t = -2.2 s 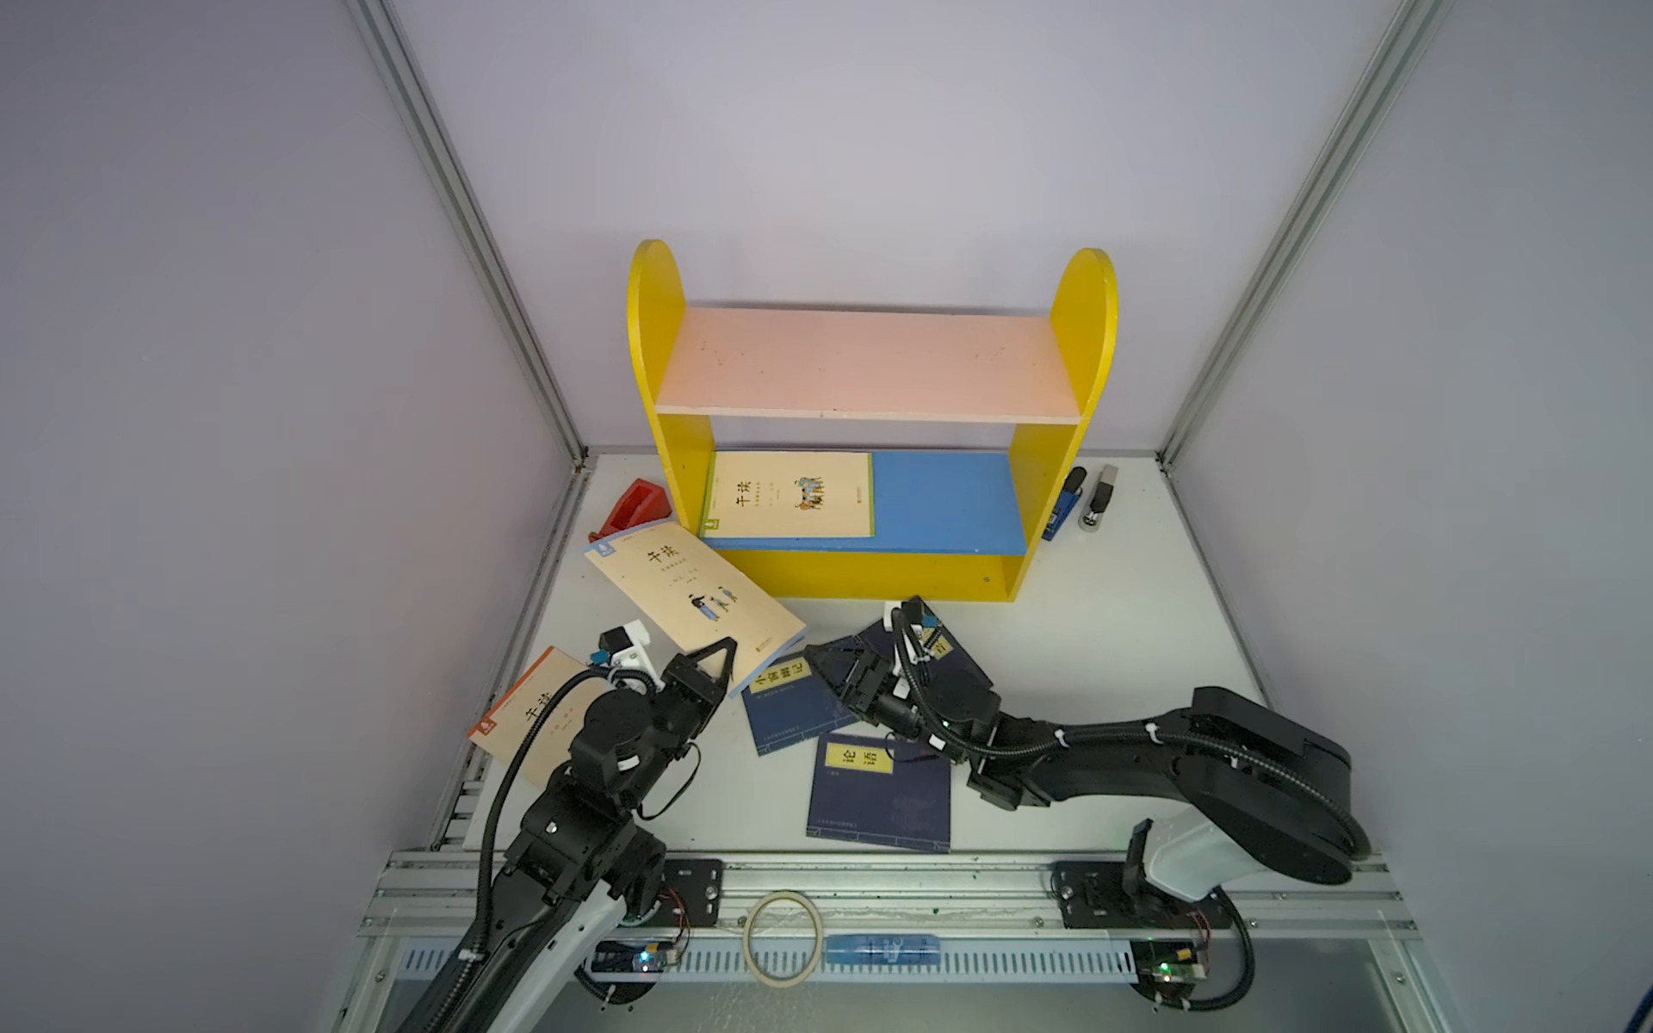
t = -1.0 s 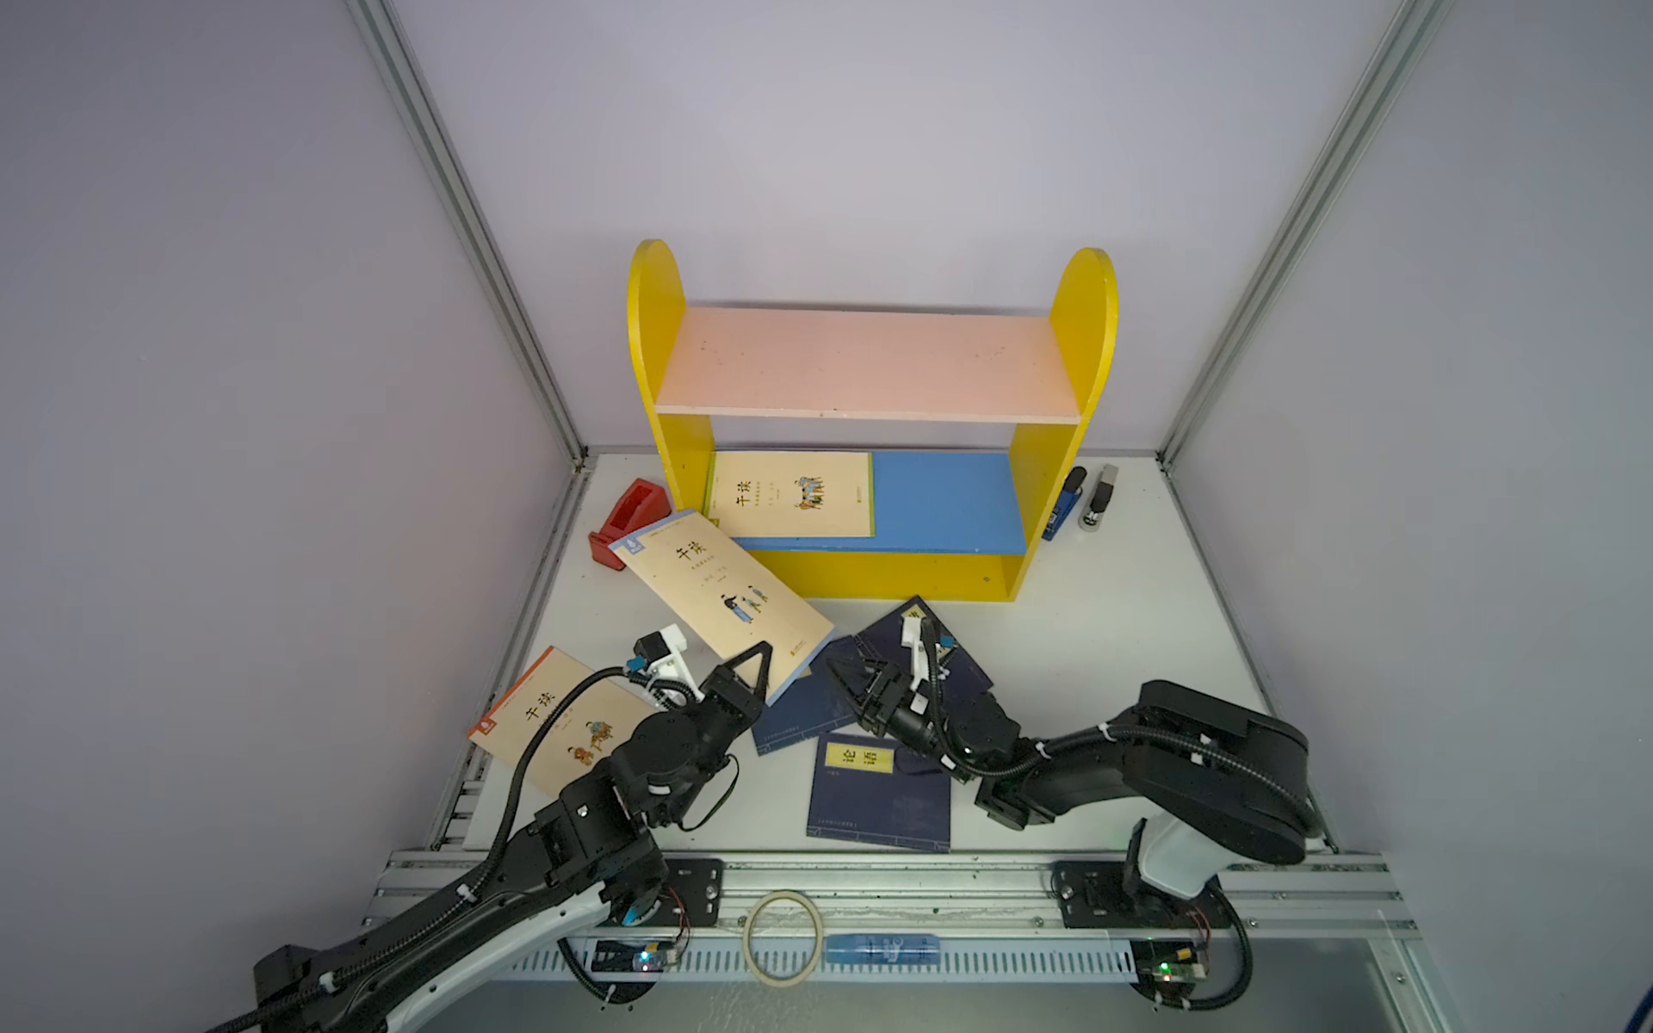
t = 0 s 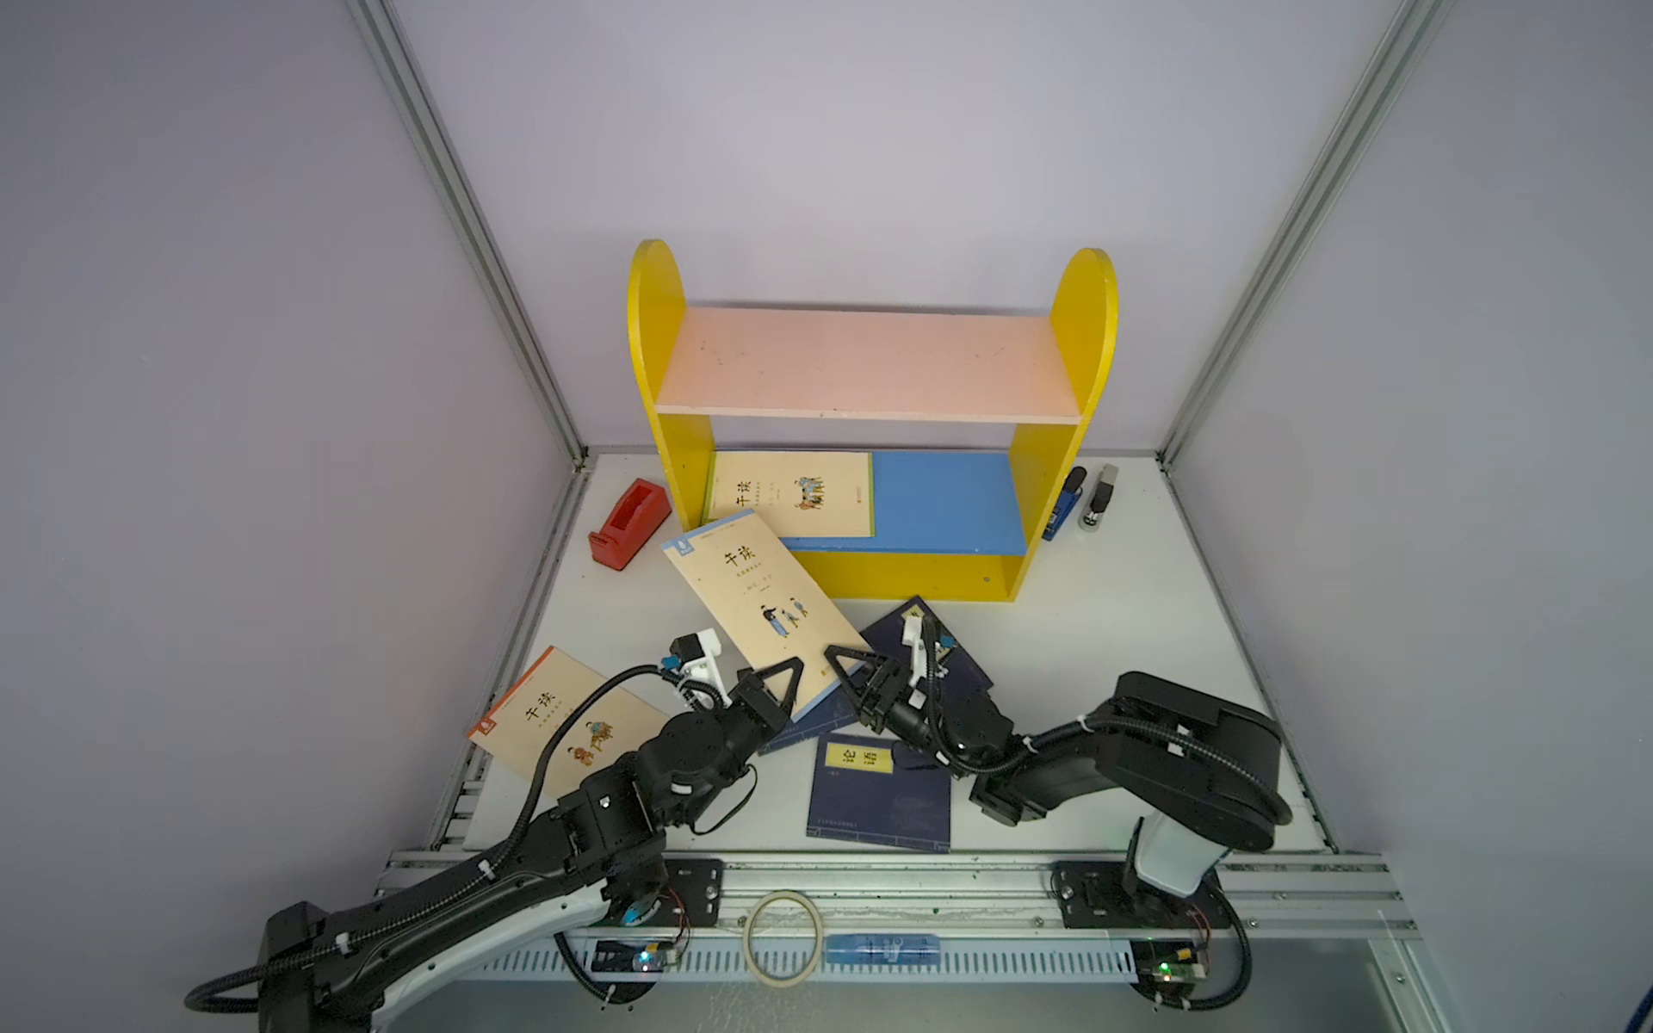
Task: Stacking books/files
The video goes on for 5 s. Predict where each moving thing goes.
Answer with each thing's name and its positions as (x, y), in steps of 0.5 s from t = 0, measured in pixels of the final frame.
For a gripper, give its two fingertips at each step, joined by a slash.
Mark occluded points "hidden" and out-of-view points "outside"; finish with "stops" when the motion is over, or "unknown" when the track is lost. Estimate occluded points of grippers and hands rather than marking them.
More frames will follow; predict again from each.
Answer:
cream book with blue trim: (767, 609) (793, 609) (827, 599) (842, 602) (842, 612) (832, 609) (809, 608) (786, 607) (757, 609) (731, 604) (728, 606)
robot's left gripper: (797, 664)/(799, 662) (815, 672)/(818, 670) (773, 643)/(789, 624) (748, 631)/(769, 605) (752, 622)/(769, 595) (740, 580)/(756, 555) (754, 567)/(758, 564) (740, 571)/(741, 570) (709, 578)/(710, 576) (685, 583)/(686, 581) (681, 587)/(683, 585)
robot's right gripper: (829, 649)/(830, 662) (849, 647)/(849, 648) (876, 637)/(876, 637) (912, 634)/(912, 634) (900, 649)/(900, 649) (891, 649)/(891, 649) (867, 645)/(867, 645) (863, 644)/(865, 644) (813, 665)/(818, 667) (780, 680)/(782, 684) (794, 685)/(794, 691)

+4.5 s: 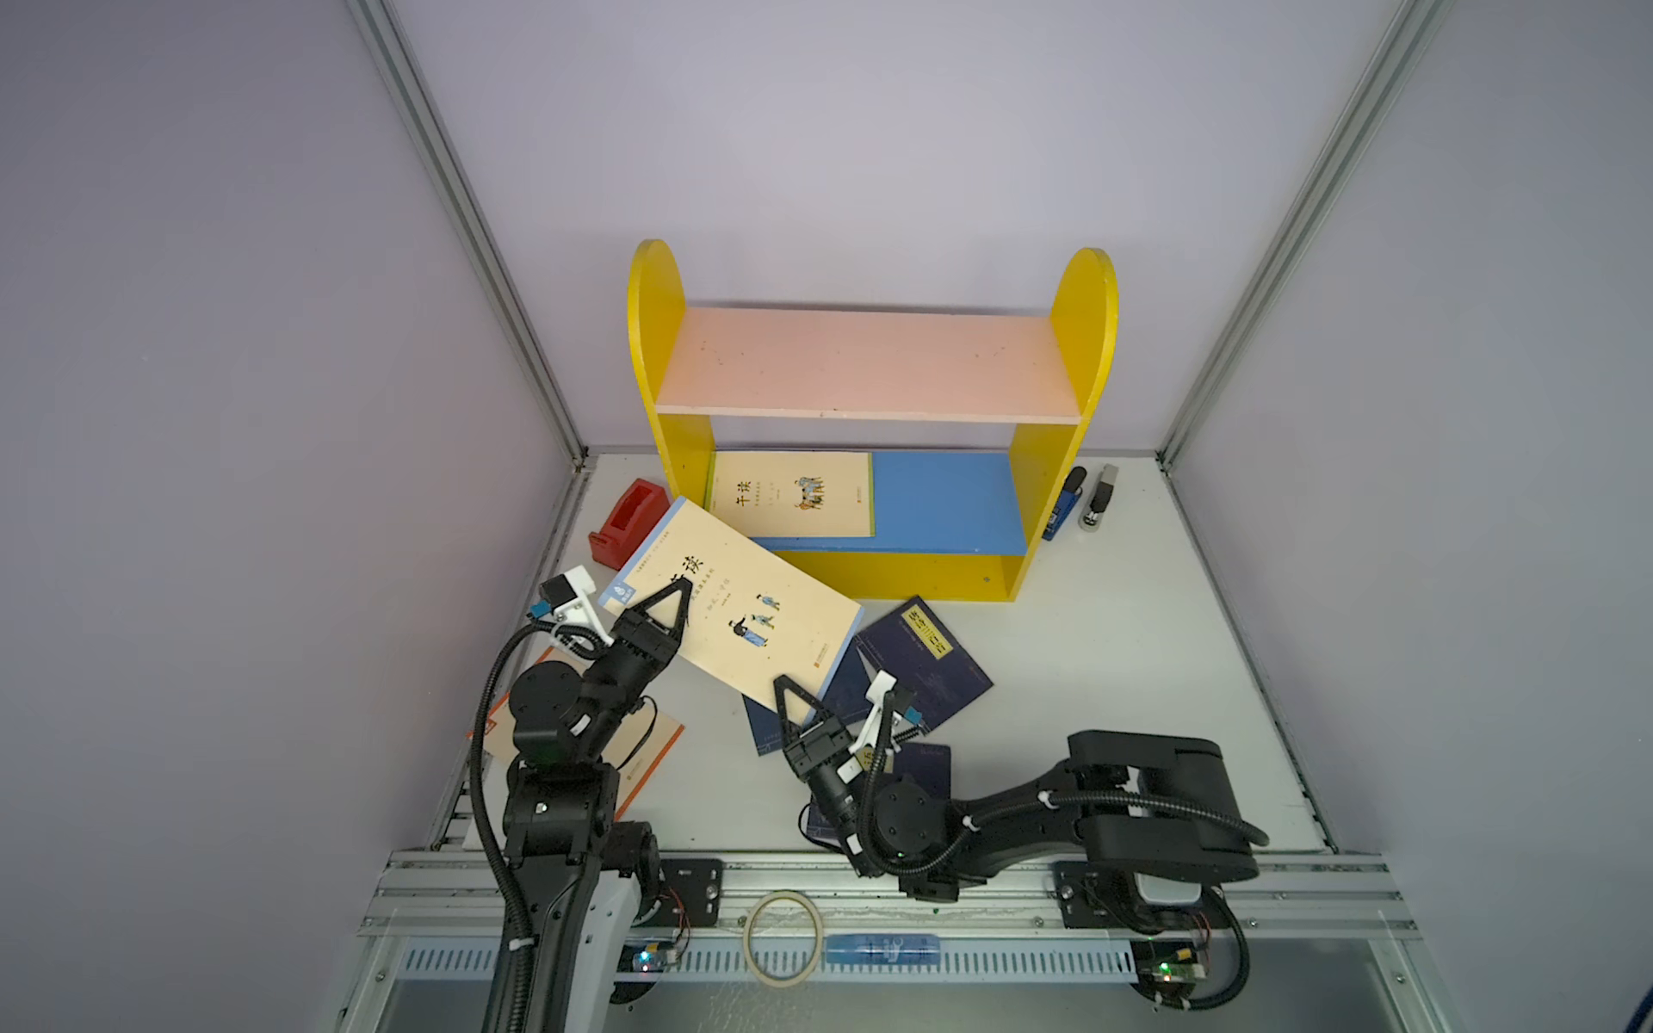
cream book with blue trim: (731, 604) (728, 606) (731, 602) (767, 570) (811, 539) (816, 550) (805, 514) (795, 487) (790, 492) stops
robot's right gripper: (780, 680)/(782, 684) (794, 685)/(794, 691) (791, 675)/(791, 676) (836, 633)/(836, 634) (880, 575)/(881, 575) (871, 576)/(872, 576) (858, 522)/(859, 523) (861, 498)/(862, 499) (851, 503)/(852, 504) (856, 510)/(863, 519) (878, 518)/(894, 529)

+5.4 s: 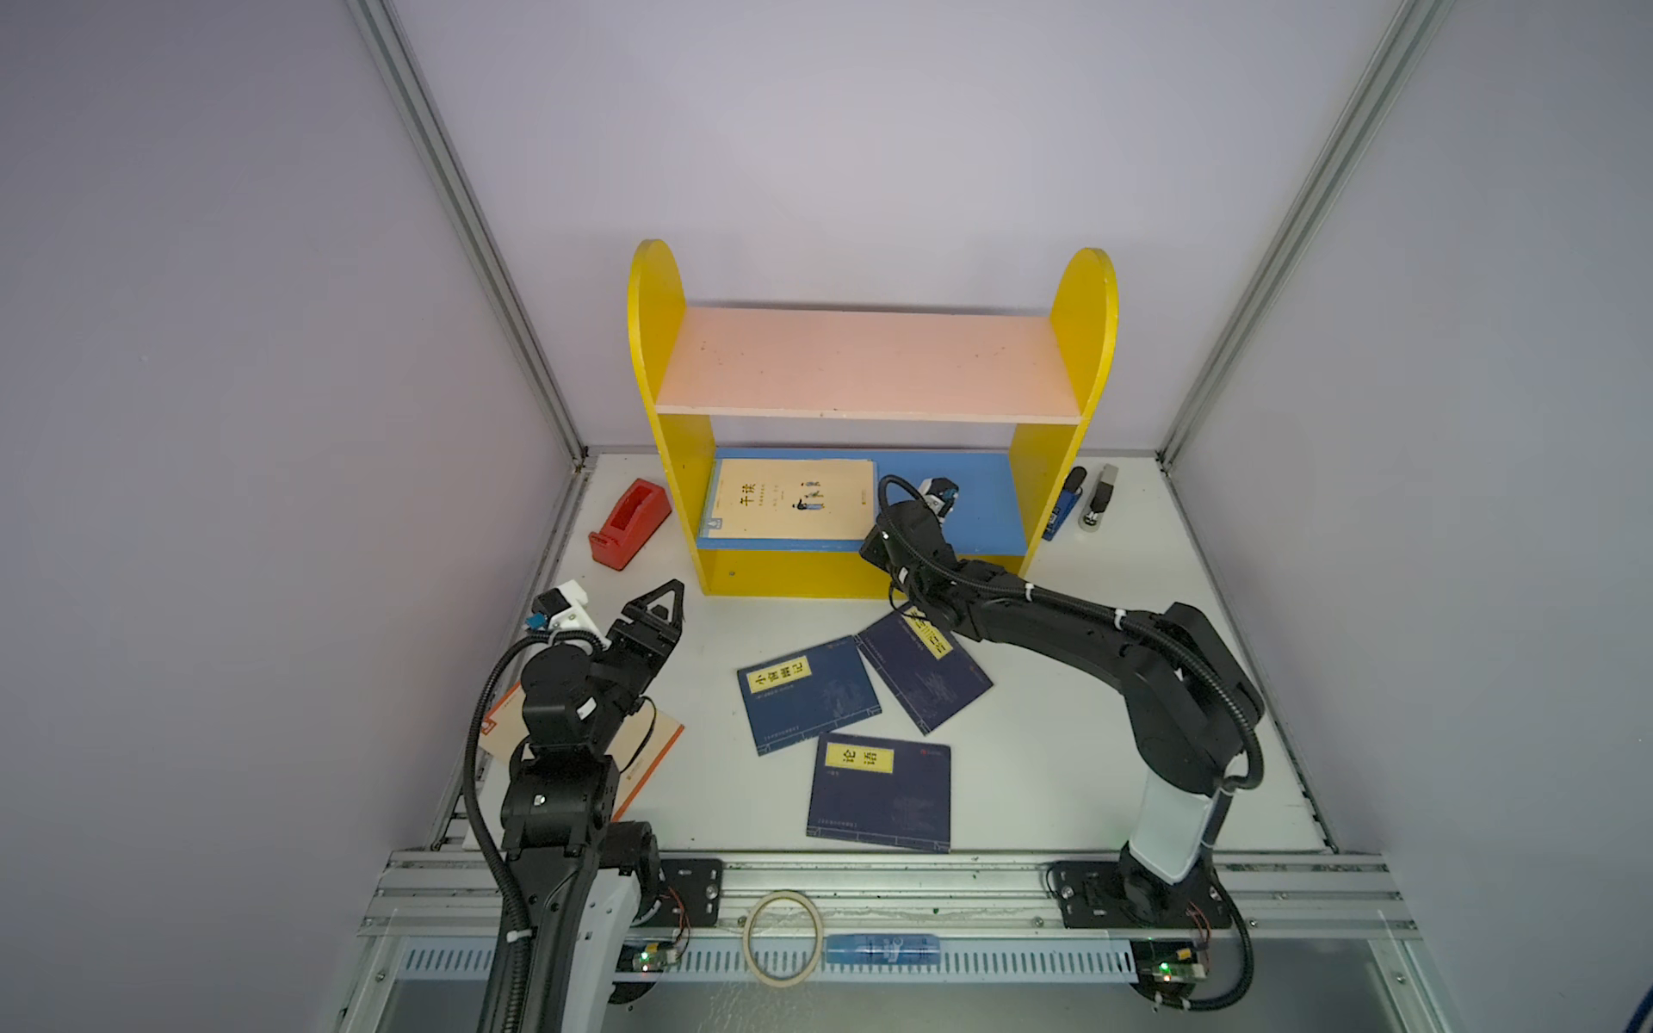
robot's left gripper: (665, 608)/(679, 583) (665, 608)/(679, 583) (665, 608)/(679, 583) (666, 609)/(680, 584) (667, 610)/(681, 584) (667, 611)/(681, 584) (667, 611)/(681, 585) (622, 669)/(641, 625) (548, 799)/(564, 719) (563, 820)/(578, 743) (569, 810)/(590, 737)
robot's right gripper: (877, 526)/(883, 530) (868, 518)/(877, 523) (864, 508)/(876, 513) (862, 498)/(879, 506) (857, 488)/(871, 494) (854, 486)/(872, 494) (868, 511)/(888, 521) (764, 600)/(797, 593) (657, 696)/(692, 676) (639, 719)/(674, 701) (640, 713)/(672, 700)

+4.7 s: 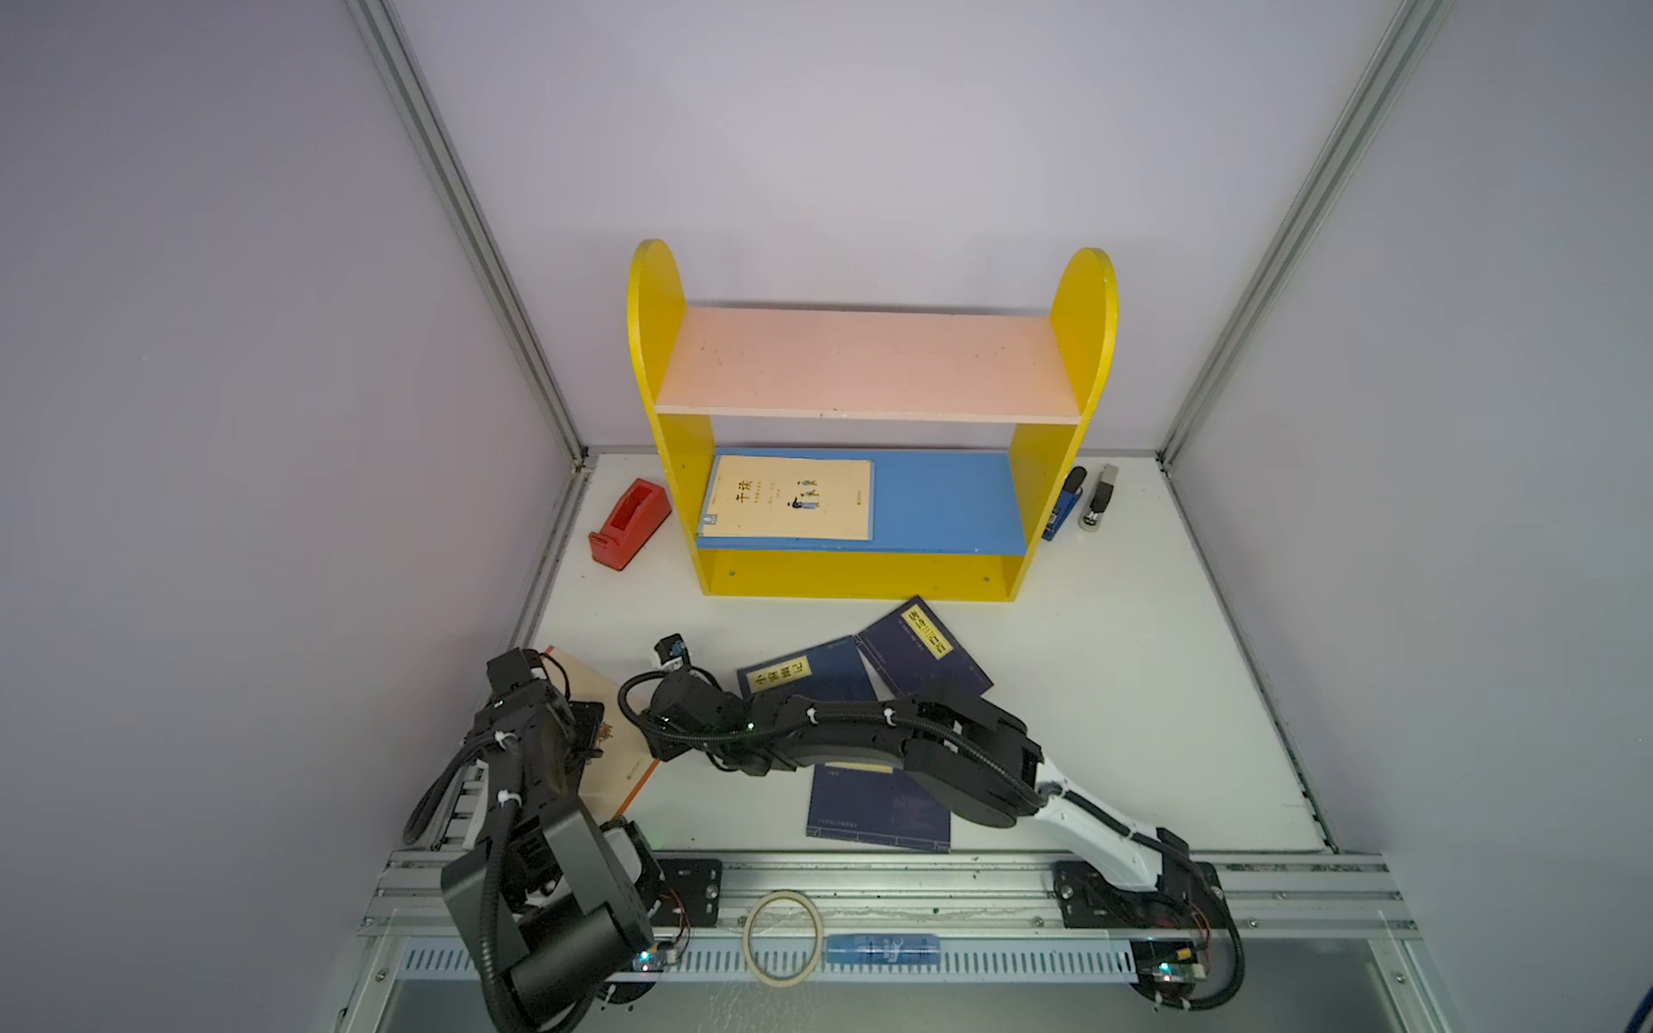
cream book with orange trim: (576, 733) (581, 728) (615, 664) (615, 646) (622, 646) (620, 646) (622, 646) (636, 656) (648, 670) stops
robot's left gripper: (568, 809)/(586, 735) (573, 801)/(601, 730) (635, 720)/(674, 663) (628, 718)/(653, 656) (567, 681)/(600, 619) (595, 699)/(634, 645) (598, 706)/(631, 648) (639, 701)/(681, 648) (649, 710)/(693, 654) (576, 725)/(610, 658) (587, 627)/(632, 580)
robot's right gripper: (639, 719)/(672, 704) (654, 705)/(684, 694) (697, 693)/(722, 688) (711, 682)/(738, 679) (692, 637)/(719, 637) (688, 652)/(713, 656) (689, 655)/(707, 663) (704, 661)/(715, 668) (725, 610)/(750, 616) (727, 626)/(752, 630) (728, 628)/(750, 636)

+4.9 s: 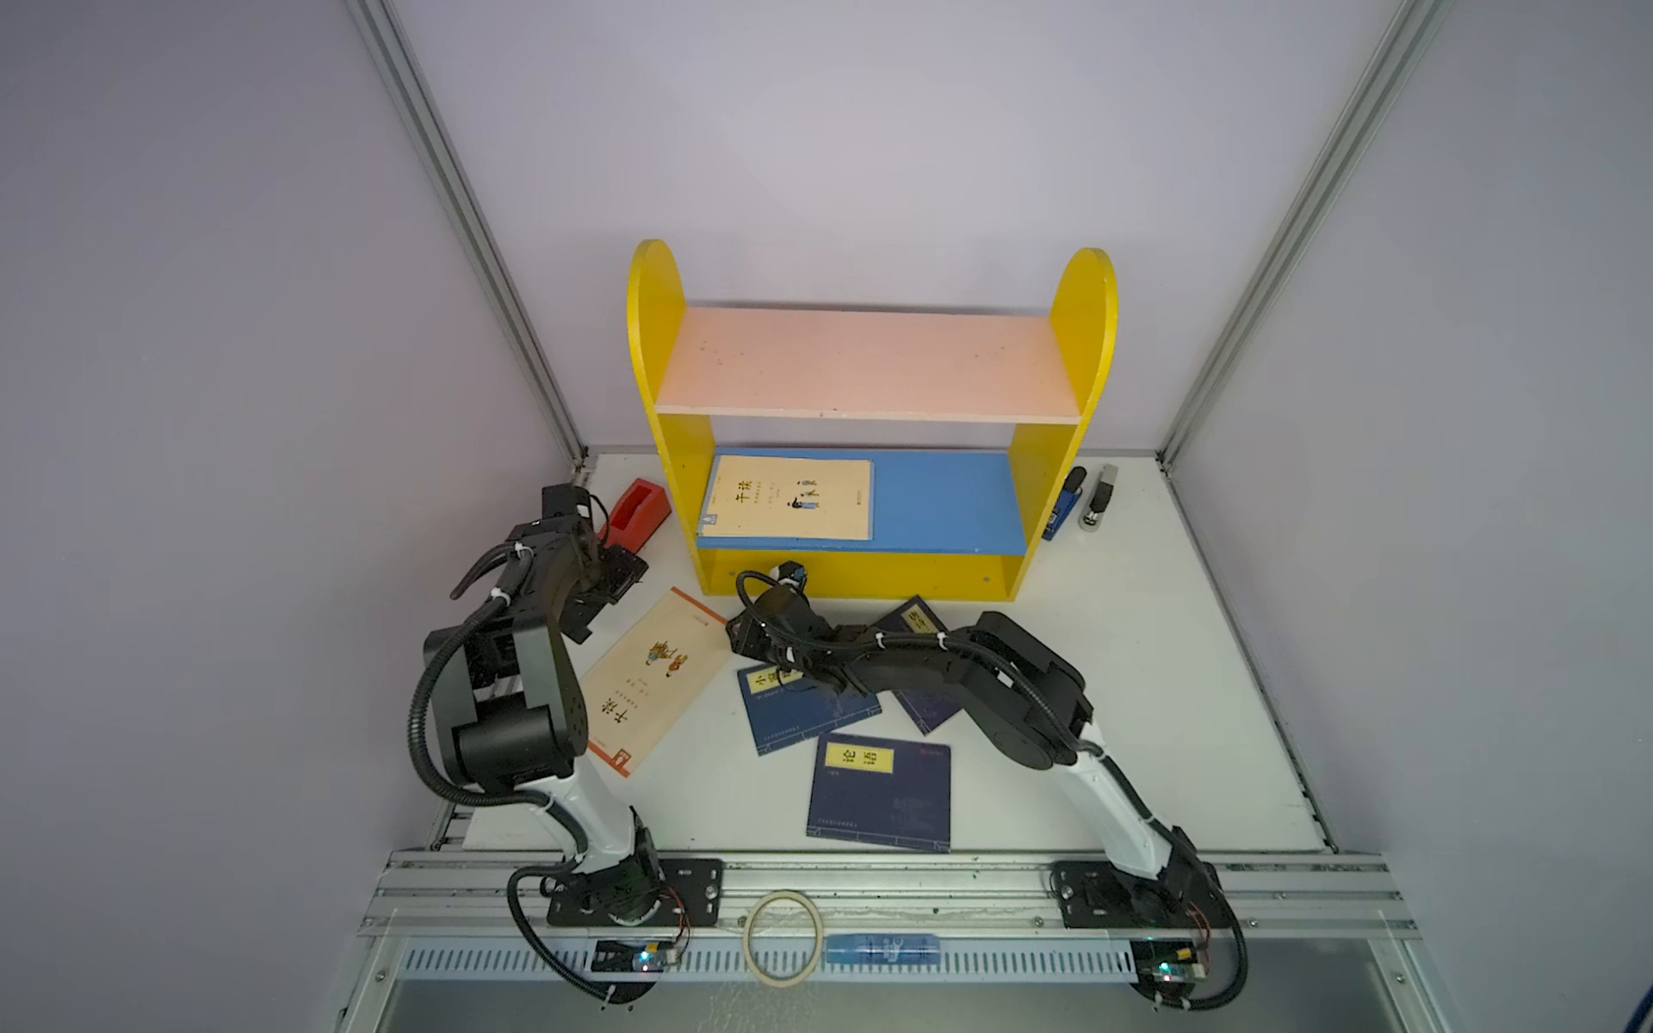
cream book with orange trim: (651, 679) (651, 679) (654, 673) (658, 670) (666, 685) (669, 698) (719, 681) (794, 647) (848, 626) stops
robot's left gripper: (586, 631)/(629, 581) (633, 624)/(679, 585) (638, 627)/(681, 588) (649, 622)/(689, 581) (655, 638)/(689, 590) (605, 647)/(631, 583) (638, 666)/(665, 604) (675, 696)/(695, 639) (742, 717)/(760, 664) (787, 679)/(813, 635) (783, 644)/(784, 641)
robot's right gripper: (728, 628)/(751, 634) (730, 638)/(750, 650) (734, 628)/(750, 645) (734, 631)/(744, 642) (745, 644)/(746, 645) (739, 650)/(740, 650) (784, 642)/(785, 642) (869, 630)/(870, 630) (939, 613)/(939, 613) (952, 625)/(952, 625) (954, 626)/(954, 626)

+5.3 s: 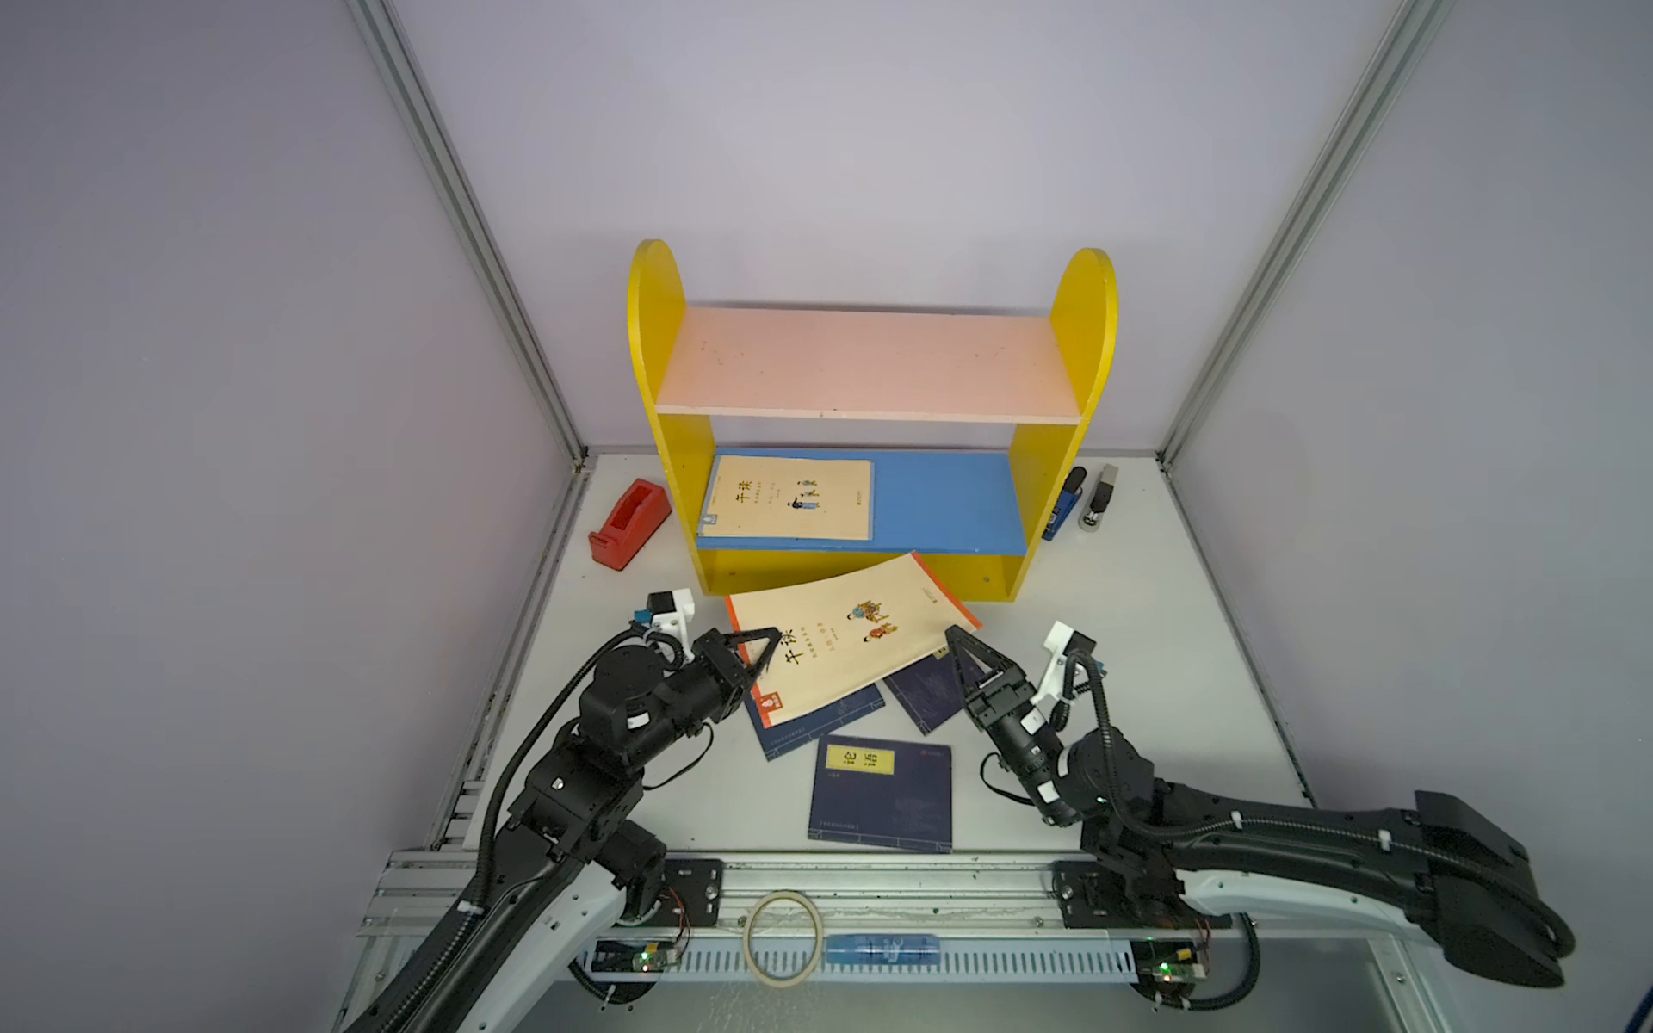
cream book with orange trim: (850, 638) (848, 632) (852, 629) (856, 628) (863, 630) (869, 632) (866, 606) (847, 541) (829, 475) (802, 494) (800, 496)
robot's left gripper: (777, 636)/(778, 633) (774, 618)/(775, 617) (778, 611)/(780, 610) (780, 611)/(781, 609) (786, 616)/(787, 614) (786, 618)/(787, 617) (734, 608)/(747, 577) (640, 647)/(657, 589) (646, 629)/(688, 583) stops
robot's right gripper: (950, 630)/(951, 637) (974, 636)/(971, 647) (947, 642)/(948, 653) (962, 644)/(960, 649) (965, 644)/(962, 646) (969, 646)/(968, 646) (970, 641)/(970, 641) (913, 555)/(913, 556) (893, 502)/(894, 503) (863, 500)/(864, 501) (868, 498)/(869, 499)

